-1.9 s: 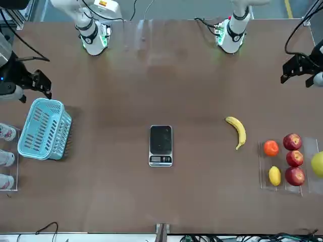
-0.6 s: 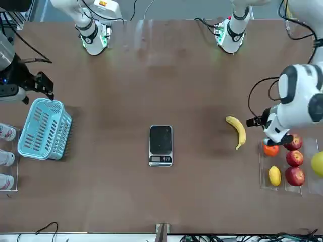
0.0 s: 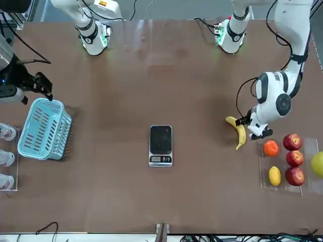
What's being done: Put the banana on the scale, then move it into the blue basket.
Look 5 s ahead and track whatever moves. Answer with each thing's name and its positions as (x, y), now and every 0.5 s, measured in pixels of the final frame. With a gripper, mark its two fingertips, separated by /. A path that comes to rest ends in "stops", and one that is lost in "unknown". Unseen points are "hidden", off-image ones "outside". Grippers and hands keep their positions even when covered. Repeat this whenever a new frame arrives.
yellow banana: (239, 132) (239, 132) (227, 131) (212, 131) (195, 131) (169, 133) (164, 136) (162, 138) stops
left gripper: (51, 100)/(25, 104) (51, 100)/(26, 104) (51, 100)/(26, 104) (52, 100)/(27, 103) (53, 100)/(27, 103) (53, 100)/(28, 103) (53, 100)/(28, 103) (53, 100)/(28, 103) (53, 100)/(28, 103) (54, 100)/(29, 103) (64, 97)/(39, 102)
right gripper: (237, 124)/(252, 135) (237, 129)/(248, 134) (225, 129)/(235, 133) (209, 128)/(219, 133) (192, 128)/(202, 133) (166, 132)/(176, 136) (161, 134)/(170, 139) (158, 136)/(168, 140) (158, 136)/(169, 140) (159, 137)/(173, 143) (183, 139)/(202, 149)

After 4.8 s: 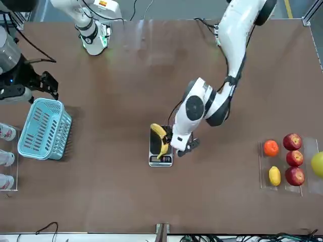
yellow banana: (162, 139) (162, 139) (162, 139) (162, 139) (162, 139) (162, 139) (162, 139) (162, 139) (157, 144) (131, 146) (87, 135)
left gripper: (57, 99)/(32, 103) (76, 95)/(51, 100) (127, 118)/(108, 121) (160, 140)/(150, 142) (170, 140)/(158, 143) (170, 139)/(158, 143) (169, 139)/(160, 142) (169, 139)/(160, 142) (163, 143)/(155, 146) (138, 146)/(129, 147) (93, 137)/(85, 137)
right gripper: (165, 138)/(180, 148) (211, 142)/(235, 151) (254, 125)/(281, 136) (290, 96)/(314, 94) (282, 80)/(308, 80) (285, 86)/(310, 85) stops

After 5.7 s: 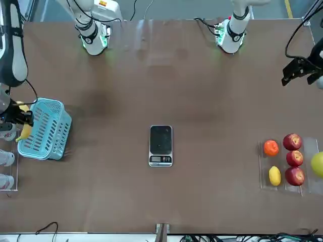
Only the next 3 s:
yellow banana: (25, 120) (35, 123) (38, 125) (52, 134) (59, 137) stops
left gripper: (31, 124)/(23, 122) (41, 126)/(33, 124) (44, 127)/(35, 126) (47, 129)/(32, 130) (53, 132)/(32, 135) (53, 125)/(29, 128) (45, 110)/(23, 111)

